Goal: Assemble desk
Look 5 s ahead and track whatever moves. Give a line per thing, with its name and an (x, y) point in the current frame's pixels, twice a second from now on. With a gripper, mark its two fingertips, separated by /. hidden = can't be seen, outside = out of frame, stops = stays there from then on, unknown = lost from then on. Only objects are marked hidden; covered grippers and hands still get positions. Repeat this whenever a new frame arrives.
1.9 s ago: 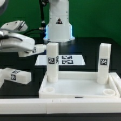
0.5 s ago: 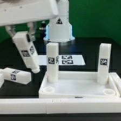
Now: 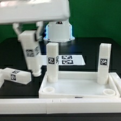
white desk leg: (31, 53) (63, 51) (93, 52) (97, 53) (107, 60) (111, 65) (113, 68) (114, 74) stops
gripper: (27, 40)/(37, 39) (58, 39)/(70, 38) (81, 39)/(93, 39) (92, 40)/(104, 40) (102, 47)/(114, 47) (107, 53)/(119, 53) (109, 55)/(120, 55) (110, 60)/outside (110, 61)/outside (97, 62)/outside (98, 57)/outside

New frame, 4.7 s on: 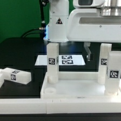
white desk leg: (113, 74) (114, 73) (115, 73) (116, 73) (116, 74) stops
gripper: (94, 60)/outside (105, 57)/outside (112, 57)/outside (114, 57)/outside (117, 57)/(120, 59) (109, 58)/outside (104, 59)/outside (108, 60)/outside (114, 59)/(120, 62) (115, 59)/(119, 62) (111, 59)/outside

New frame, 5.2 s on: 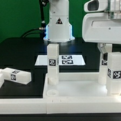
gripper: (109, 59)/outside (103, 61)/outside (111, 60)/outside (115, 60)/outside (118, 60)/(120, 63) (115, 59)/outside (108, 60)/outside (107, 61)/outside (112, 60)/(120, 62) (113, 60)/(115, 63) (108, 60)/outside

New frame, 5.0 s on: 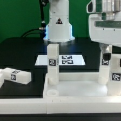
white desk leg: (116, 76) (116, 76) (114, 76) (114, 75) (114, 75) (113, 75) stops
gripper: (108, 60)/outside (106, 60)/outside (102, 62)/outside (109, 62)/(120, 63) (112, 61)/(117, 64) (115, 61)/(116, 64) (115, 60)/(115, 65) (114, 46)/(115, 50) (109, 46)/(113, 49) (80, 43)/(94, 43) (59, 46)/(80, 44)

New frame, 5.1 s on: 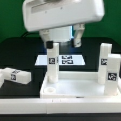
gripper: (51, 48)/(73, 47) (43, 52)/(68, 51) (22, 58)/(46, 55) (16, 59)/(40, 55) (5, 63)/(27, 57) (3, 63)/(24, 57) outside/(18, 58) outside/(20, 59) (8, 75)/(28, 70) (7, 73)/(26, 69) (9, 78)/(27, 74)

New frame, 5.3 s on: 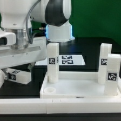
white desk leg: (16, 76) (17, 74) (20, 69) (24, 66) (27, 65) (27, 66) (27, 67) (27, 67) (27, 67) (26, 67) (20, 64)
gripper: (10, 78)/(26, 74) (14, 77)/(22, 75) (15, 71)/(24, 71) (19, 65)/(25, 67) (22, 66)/(28, 67) (16, 65)/(27, 68) (10, 65)/(22, 67) (13, 65)/(27, 65) (14, 65)/(26, 69) (17, 67)/(25, 69) (13, 60)/(18, 61)

